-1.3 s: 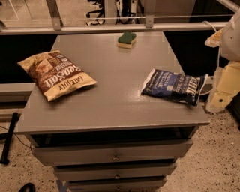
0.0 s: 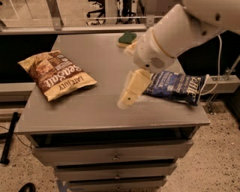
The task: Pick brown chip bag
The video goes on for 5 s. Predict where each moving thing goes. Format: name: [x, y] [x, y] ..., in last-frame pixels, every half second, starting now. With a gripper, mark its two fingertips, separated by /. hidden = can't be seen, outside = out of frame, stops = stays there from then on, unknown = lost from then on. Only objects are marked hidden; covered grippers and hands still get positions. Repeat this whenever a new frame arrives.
brown chip bag: [56, 74] [56, 74] [56, 74] [56, 74] [56, 74] [56, 74] [56, 74] [56, 74] [54, 72] [55, 69] [61, 64]
robot gripper: [122, 106]/[126, 51] [120, 105]/[124, 49] [128, 108]/[133, 49] [104, 99]/[114, 41] [87, 95]/[96, 40] [74, 93]/[79, 43] [61, 92]/[61, 46] [58, 93]/[59, 54] [57, 91]/[58, 62] [57, 85]/[57, 67] [60, 71]/[58, 65]

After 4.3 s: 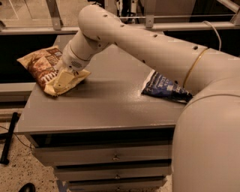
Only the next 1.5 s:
brown chip bag: [53, 71] [59, 66] [61, 52] [61, 33]
robot gripper: [57, 89]/[56, 68] [59, 76]/[58, 66] [60, 56]/[59, 49] [61, 34]/[60, 26]

